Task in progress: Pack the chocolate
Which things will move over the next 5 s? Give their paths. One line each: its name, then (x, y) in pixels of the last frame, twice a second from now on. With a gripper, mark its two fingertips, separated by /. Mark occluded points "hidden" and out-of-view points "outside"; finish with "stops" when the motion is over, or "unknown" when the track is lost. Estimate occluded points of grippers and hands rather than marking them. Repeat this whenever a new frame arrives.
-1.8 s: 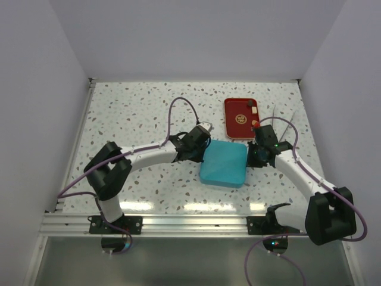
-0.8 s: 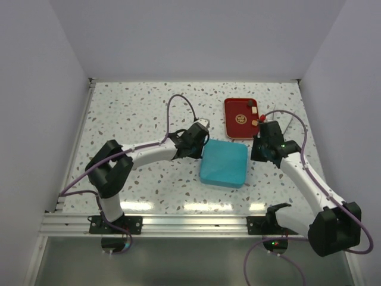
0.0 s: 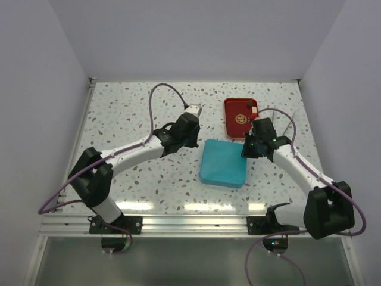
robot's left gripper: (196, 139)/(196, 139) (207, 143)/(207, 143) (209, 144)/(209, 144) (214, 142)/(214, 142) (215, 143)/(215, 143) (222, 142)/(222, 142) (225, 142)/(225, 142) (229, 144)/(229, 144) (231, 145)/(231, 145) (231, 145)/(231, 145) (218, 138)/(218, 138)
robot's right gripper: (242, 155)/(242, 155) (239, 151)/(239, 151) (239, 149)/(239, 149) (239, 149)/(239, 149) (238, 149)/(238, 149) (238, 149)/(238, 149) (239, 151)/(239, 151) (237, 155)/(237, 155) (233, 172)/(233, 172) (239, 178)/(239, 178) (238, 169)/(238, 169)

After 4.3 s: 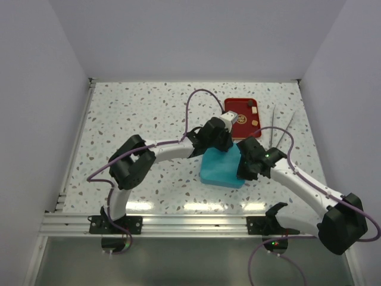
teal tin box of chocolates: (223, 165) (223, 165) (223, 165) (223, 165) (223, 165) (223, 165) (223, 165) (223, 165) (224, 171) (224, 190) (224, 190)
robot's left gripper: (232, 146)/(232, 146) (224, 142)/(224, 142) (204, 134)/(204, 134) (207, 137)/(207, 137) (210, 138)/(210, 138) (212, 139)/(212, 139) (210, 142)/(210, 142) (212, 141)/(212, 141) (215, 143)/(215, 143) (209, 155)/(209, 155) (205, 135)/(206, 135)
robot's right gripper: (239, 178)/(239, 178) (239, 173)/(239, 173) (238, 157)/(238, 157) (235, 146)/(235, 146) (234, 146)/(234, 146) (234, 145)/(234, 145) (234, 145)/(234, 145) (233, 145)/(233, 145) (230, 144)/(230, 144) (236, 160)/(236, 160) (236, 153)/(237, 153)

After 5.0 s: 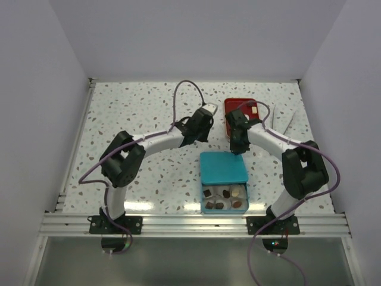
teal tin lid: (223, 168) (214, 157) (205, 146) (205, 146) (207, 146) (211, 149) (215, 143) (208, 144) (203, 135) (202, 118) (191, 103)
robot's left gripper: (205, 135)/(206, 135) (188, 134)/(204, 138) (179, 140)/(192, 140) (182, 141)/(195, 142) (189, 144)/(196, 144) (191, 149)/(195, 149) (196, 143)/(199, 142) (200, 139)/(203, 139) (201, 143)/(202, 142) (199, 118)/(199, 118) (182, 100)/(182, 100)
robot's right gripper: (236, 153)/(237, 153) (237, 141)/(253, 143) (227, 151)/(239, 156) (221, 148)/(233, 153) (218, 140)/(228, 145) (220, 138)/(229, 143) (221, 136)/(230, 140) (213, 137)/(222, 140) (208, 139)/(218, 142) (220, 127)/(234, 131) (241, 161)/(257, 164)

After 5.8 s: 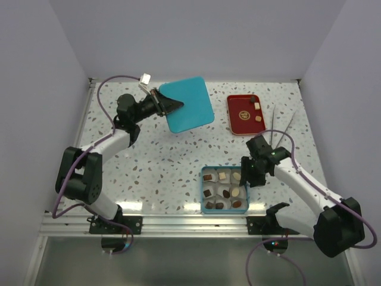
teal tin lid: (187, 105) (188, 105) (188, 105) (187, 106) (187, 109) (186, 118) (200, 130) (202, 144) (202, 148) (203, 151) (203, 155)
teal tin box of chocolates: (224, 190) (221, 186) (215, 177) (208, 166) (204, 160) stops
robot's left gripper: (183, 103)/(183, 103) (183, 104)/(183, 104) (184, 102)/(184, 102) (184, 104)/(184, 104) (182, 106)/(182, 106) (182, 114)/(182, 114) (196, 127)/(196, 127) (195, 134)/(197, 132) (193, 136)/(197, 135) (191, 141)/(197, 140) (190, 143)/(197, 143)
robot's right gripper: (240, 185)/(249, 186) (242, 185)/(242, 185) (236, 177)/(236, 177) (227, 162)/(227, 162) (216, 153)/(229, 153) (223, 126)/(236, 127) (214, 128)/(222, 130) (218, 142)/(220, 143) (218, 146)/(220, 147) (219, 151)/(221, 152) (219, 153)/(221, 155)

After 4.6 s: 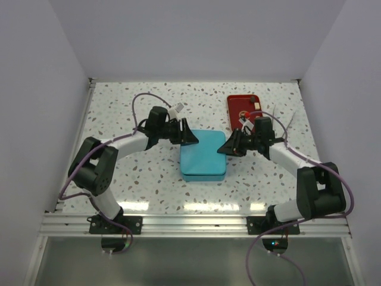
teal tin lid: (203, 153) (204, 155) (204, 155) (203, 155) (205, 152) (206, 150) (207, 148) (208, 148) (210, 149) (212, 149) (214, 149)
teal tin box of chocolates: (204, 160) (204, 159) (204, 157) (205, 155) (206, 154) (208, 153) (209, 153) (209, 153) (210, 153) stops
robot's left gripper: (191, 141)/(197, 141) (191, 144)/(198, 144) (187, 139)/(199, 139) (182, 136)/(197, 137) (172, 138)/(188, 138) (174, 141)/(188, 141) (180, 154)/(190, 154) (186, 153)/(196, 153) (189, 153)/(198, 153) (193, 150)/(202, 150) (194, 150)/(203, 150)
robot's right gripper: (219, 151)/(221, 153) (219, 154)/(222, 155) (219, 152)/(222, 154) (219, 153)/(221, 155) (217, 144)/(219, 145) (220, 143)/(222, 144) (221, 143)/(223, 144) (222, 143)/(223, 144) (223, 143)/(225, 145) (223, 144)/(227, 147) (222, 145)/(228, 149)

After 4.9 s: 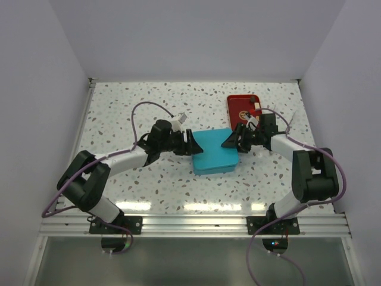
teal tin box of chocolates: (213, 153) (213, 153) (213, 153) (213, 153) (214, 153) (216, 153) (218, 153) (219, 152) stops
robot's left gripper: (194, 150)/(203, 150) (193, 150)/(203, 150) (193, 149)/(202, 149) (193, 148)/(202, 149) (186, 146)/(197, 147) (190, 153)/(201, 154) (193, 156)/(204, 156) (194, 155)/(204, 156) (196, 153)/(207, 154) stops
robot's right gripper: (222, 145)/(228, 149) (222, 145)/(228, 149) (221, 145)/(227, 149) (221, 145)/(227, 149) (221, 145)/(228, 149) (222, 144)/(230, 148) (222, 142)/(231, 147) (224, 142)/(234, 147) (225, 141)/(236, 145) (227, 139)/(239, 143) (230, 140)/(243, 142)

